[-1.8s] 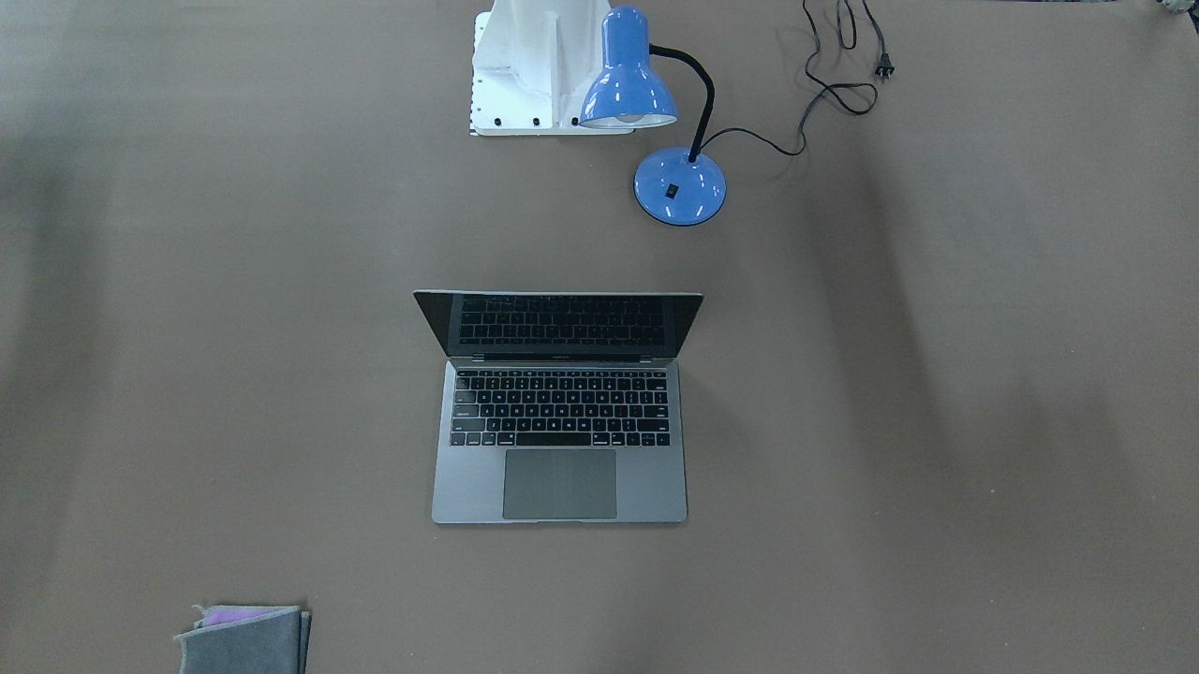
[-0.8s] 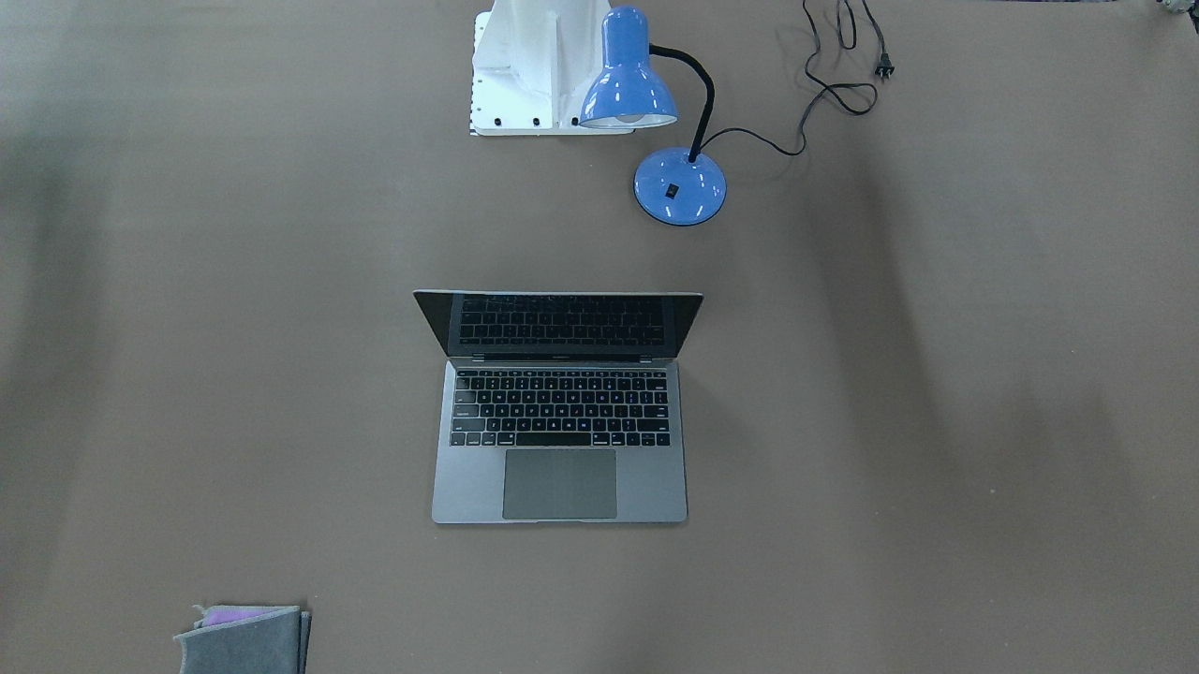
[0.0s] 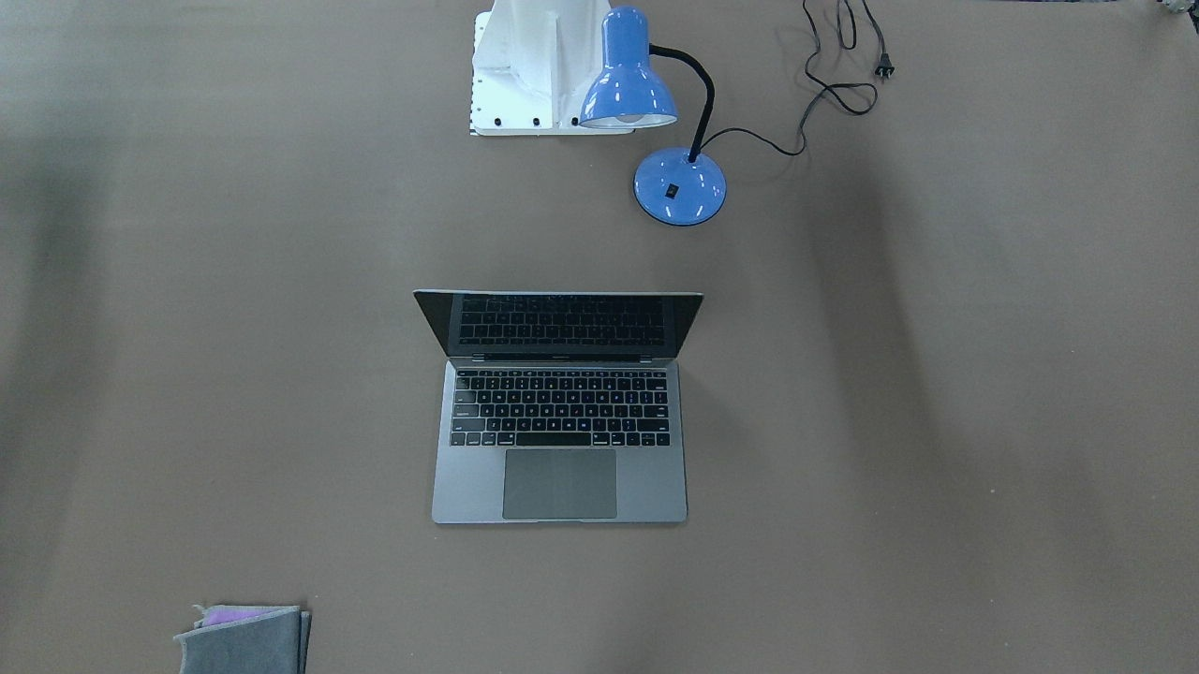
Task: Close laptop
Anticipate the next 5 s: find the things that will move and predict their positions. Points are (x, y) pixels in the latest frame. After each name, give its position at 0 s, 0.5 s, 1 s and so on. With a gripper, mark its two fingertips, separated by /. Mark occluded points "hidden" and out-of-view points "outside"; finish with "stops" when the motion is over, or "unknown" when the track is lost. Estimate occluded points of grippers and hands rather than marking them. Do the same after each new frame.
robot's left gripper: outside outside outside (1033, 325)/(1031, 323) (852, 262)/(852, 262) (730, 238)/(730, 238) (678, 253)/(678, 253) (652, 263)/(652, 263) (653, 271)/(653, 271) (660, 299)/(660, 299) (672, 335)/(672, 335)
robot's right gripper: outside outside (17, 313)/outside (176, 275)/(157, 282) (286, 234)/(286, 234) (391, 214)/(391, 214) (433, 239)/(433, 239) (442, 269)/(442, 269) (440, 291)/(440, 291) (436, 306)/(436, 306) (437, 326)/(437, 326)

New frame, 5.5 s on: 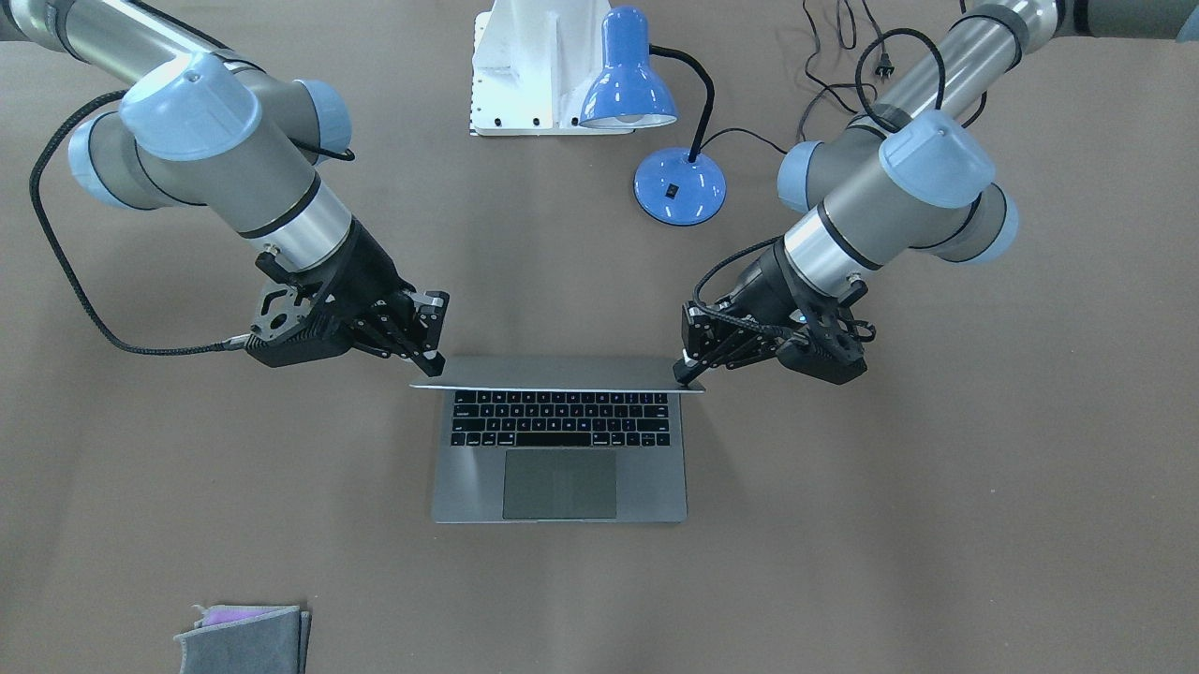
robot's left gripper: (674, 382)/(674, 382) (673, 452)/(673, 452) (673, 507)/(673, 507) (667, 506)/(667, 506) (676, 471)/(676, 471) (869, 417)/(824, 410) (1166, 379)/(1079, 359) outside outside outside outside
robot's right gripper: (439, 368)/(439, 368) (444, 424)/(444, 424) (437, 487)/(437, 487) (435, 493)/(435, 493) (411, 498)/(411, 498) (255, 489)/(228, 492) (47, 416)/outside outside outside outside outside

